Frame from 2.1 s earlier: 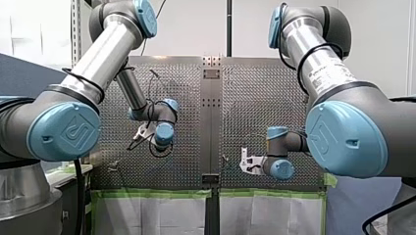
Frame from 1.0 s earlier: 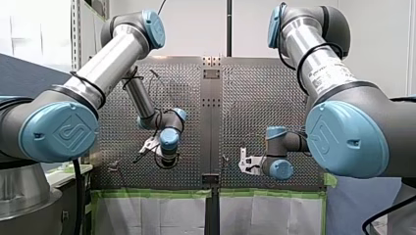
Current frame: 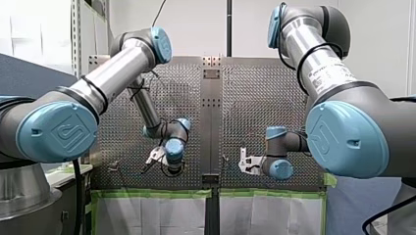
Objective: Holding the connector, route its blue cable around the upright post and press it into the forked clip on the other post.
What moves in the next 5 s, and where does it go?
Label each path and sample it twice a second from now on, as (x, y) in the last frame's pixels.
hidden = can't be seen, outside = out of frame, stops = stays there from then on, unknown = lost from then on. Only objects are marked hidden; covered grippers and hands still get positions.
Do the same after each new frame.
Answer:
robot's left gripper: (176, 171) (180, 181) (188, 181) (199, 175) (209, 178) (214, 176) (217, 161) (212, 162) (222, 159) (220, 158) (211, 161)
robot's right gripper: (254, 161) (254, 161) (257, 161) (260, 159) (262, 157) (261, 158) (256, 158) stops

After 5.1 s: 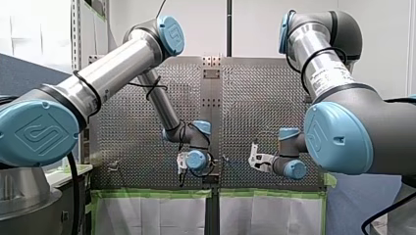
robot's left gripper: (209, 160) (204, 157) (207, 157) (210, 157) (212, 156) (214, 161) (215, 163) (217, 168) (216, 166) stops
robot's right gripper: (256, 159) (256, 159) (256, 159) (261, 159) (263, 159) (266, 159) stops

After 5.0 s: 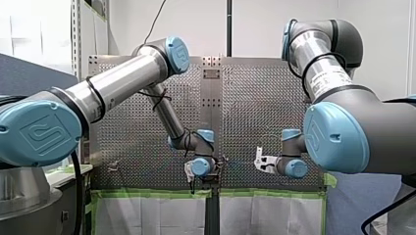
robot's left gripper: (215, 163) (215, 164) (215, 163) (215, 166) (221, 162) (221, 167) (221, 165) (221, 165) (222, 165) (222, 165) (218, 155)

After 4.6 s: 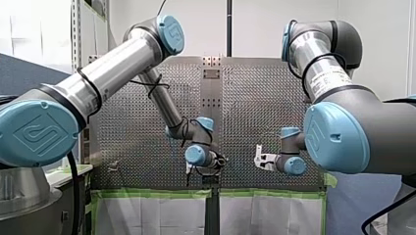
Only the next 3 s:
robot's left gripper: (221, 163) (217, 153) (212, 141) (205, 133) (195, 123) (187, 128) (185, 143)

